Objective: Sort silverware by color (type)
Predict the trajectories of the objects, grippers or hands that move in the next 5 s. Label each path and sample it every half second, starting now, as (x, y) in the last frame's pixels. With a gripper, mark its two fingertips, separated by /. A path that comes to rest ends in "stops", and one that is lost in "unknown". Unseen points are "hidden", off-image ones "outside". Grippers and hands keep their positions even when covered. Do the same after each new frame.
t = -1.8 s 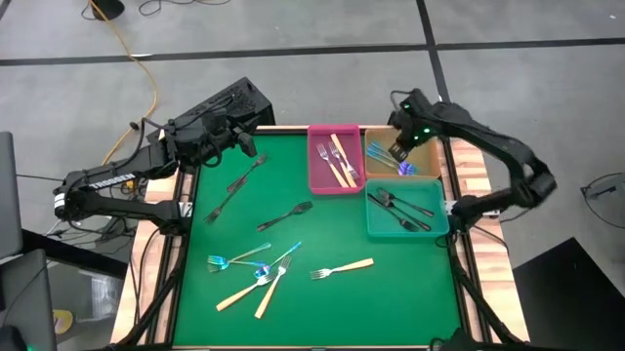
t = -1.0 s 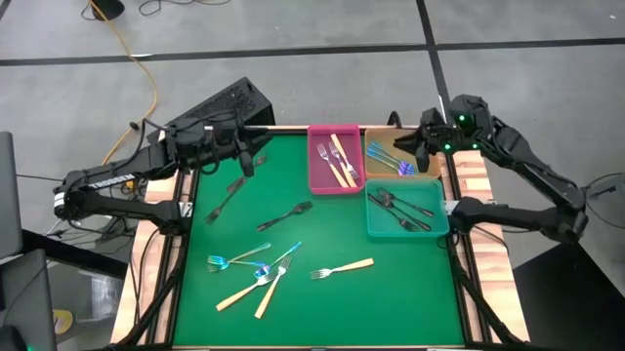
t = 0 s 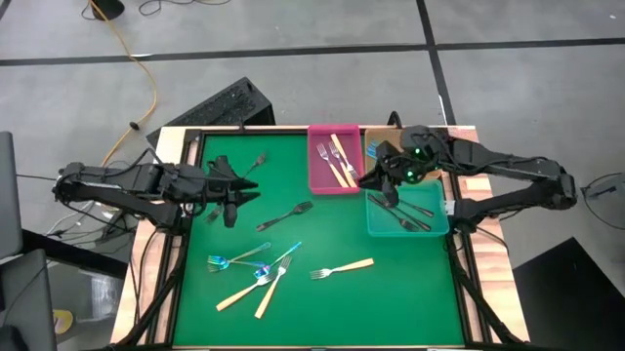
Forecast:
black fork: (284, 215) (284, 215) (284, 215) (284, 215) (284, 215) (284, 215) (285, 216) (285, 211) (285, 177) (276, 163) (284, 164)
robot's left gripper: (259, 187)/(260, 194) (258, 197)/(260, 203) (269, 204)/(273, 213) (277, 205)/(280, 216) (274, 212)/(277, 222) (269, 215)/(272, 224) (269, 225)/(270, 226) (276, 230)/(276, 231) (277, 191)/(277, 192) (276, 178)/(276, 179) (282, 180)/(282, 180)
robot's right gripper: (357, 187)/(357, 184) (359, 208)/(359, 203) (363, 221)/(364, 216) (361, 223)/(361, 219) (360, 222)/(361, 218) (360, 222)/(361, 218) (360, 222)/(361, 218) (360, 222)/(360, 218) (345, 214)/(345, 210) (323, 176)/(324, 171) (293, 179)/(297, 164)

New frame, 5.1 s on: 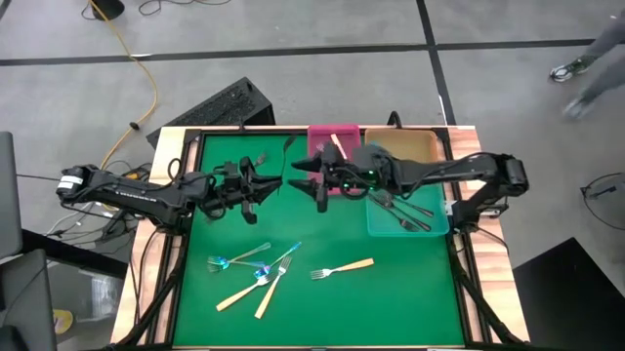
black fork: (285, 165) (286, 167) (286, 169) (297, 162) (330, 147) (357, 173) (383, 198) (396, 212) (401, 217) (404, 219) (405, 220)
robot's left gripper: (282, 180)/(282, 181) (283, 183)/(283, 184) (283, 184)/(283, 185) (284, 182)/(284, 187) (284, 185)/(285, 191) (285, 188)/(286, 194) stops
robot's right gripper: (287, 182)/(291, 166) (275, 180)/(277, 164) (277, 177)/(277, 176) (286, 169)/(286, 168) (331, 155)/(332, 153) (379, 194)/(380, 193) (401, 212)/(401, 211) (402, 218)/(402, 217) (406, 221)/(406, 220) stops

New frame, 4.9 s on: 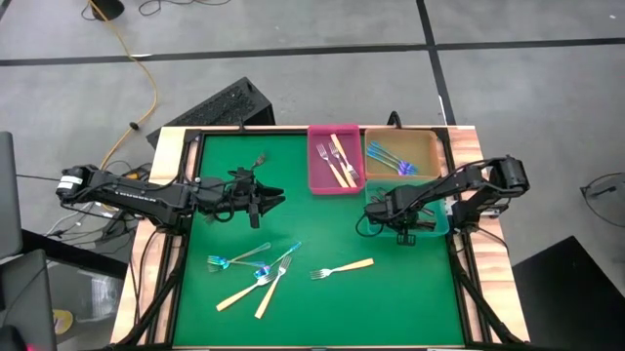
robot's left gripper: (284, 192)/(286, 198) (284, 192)/(286, 198) (284, 192)/(286, 198) (284, 192)/(286, 198) (284, 193)/(286, 198) (283, 191)/(285, 197) (280, 213)/(281, 219) (260, 219)/(261, 226) (242, 258)/(242, 266) (232, 284)/(233, 292) (234, 286)/(236, 297)
robot's right gripper: (409, 224)/(409, 222) (409, 226)/(409, 221) (406, 227)/(406, 219) (398, 224)/(399, 217) (393, 224)/(393, 223) (395, 216)/(395, 214) (381, 208)/(381, 205) (370, 197)/(370, 194) stops

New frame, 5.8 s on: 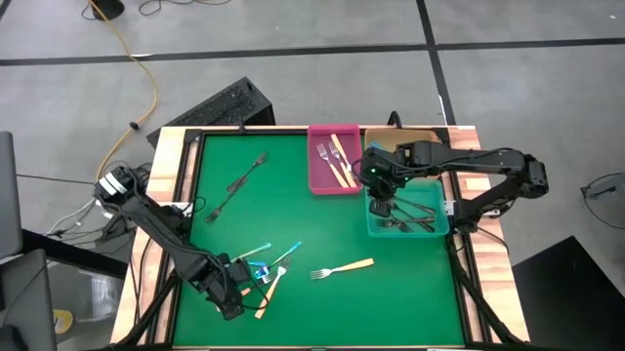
fork with wooden handle: (245, 292) (245, 292) (246, 291) (248, 288) (251, 273) (253, 231) (264, 198) (290, 192) (300, 192) (301, 190) (301, 184)
robot's left gripper: (237, 289)/(240, 300) (235, 290)/(238, 302) (234, 293)/(236, 304) (234, 296)/(234, 299) (249, 277)/(250, 279) (249, 220)/(250, 222) (268, 204)/(268, 207) (294, 199)/(294, 202) (304, 201)/(304, 203) (304, 200)/(304, 202) (303, 190)/(303, 200)
robot's right gripper: (369, 196)/(370, 193) (368, 196)/(369, 193) (368, 196)/(369, 193) (366, 195)/(367, 192) (356, 198)/(357, 194) (315, 184)/(315, 180) (306, 183)/(304, 169) (300, 188)/(297, 174) (299, 195)/(297, 180) (297, 194)/(296, 190) (296, 188)/(296, 185)

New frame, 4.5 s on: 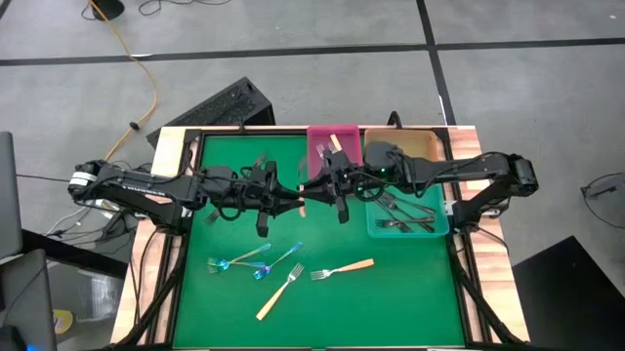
fork with wooden handle: (301, 190) (301, 184) (315, 155) (328, 149) (331, 164) (333, 164) (336, 163) stops
robot's left gripper: (304, 200)/(304, 202) (303, 190)/(303, 200) (285, 187)/(289, 200) (279, 187)/(284, 199) (275, 189)/(281, 201) stops
robot's right gripper: (297, 194)/(296, 190) (296, 188)/(296, 185) (309, 155)/(310, 152) (324, 147)/(326, 145) (321, 161)/(323, 159) (325, 168)/(328, 166) (330, 166)/(333, 165) (334, 174)/(337, 172) (334, 175)/(338, 172) (332, 176)/(337, 173) (328, 166)/(335, 161)

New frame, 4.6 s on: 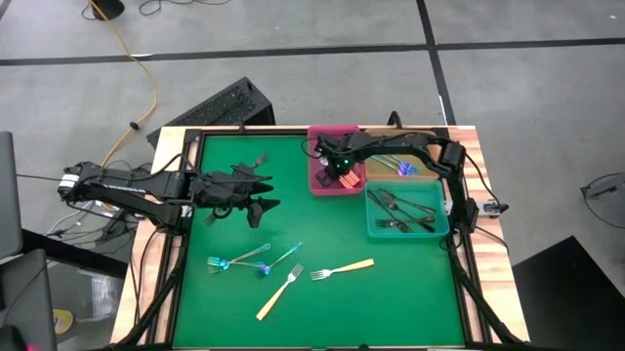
iridescent blue fork: (239, 257) (239, 257) (239, 257) (239, 257) (239, 257) (239, 257) (239, 257) (239, 257) (240, 257) (246, 255) (251, 253)
iridescent blue fork: (236, 262) (236, 262) (236, 262) (236, 262) (236, 262) (236, 262) (236, 262) (236, 262) (236, 262) (242, 258) (248, 253)
robot's left gripper: (274, 189)/(280, 201) (272, 192)/(278, 204) (265, 194)/(272, 206) (250, 205)/(258, 216) (239, 225)/(243, 240) (237, 249)/(237, 265) (238, 259)/(236, 276) (236, 258)/(234, 274) (234, 258)/(234, 266) (240, 260)/(240, 260) (242, 253)/(242, 258)
robot's right gripper: (332, 177)/(338, 173) (327, 162)/(334, 156) (328, 121)/(334, 115) (354, 102)/(360, 95) (380, 113)/(386, 104) (379, 119)/(384, 110) stops

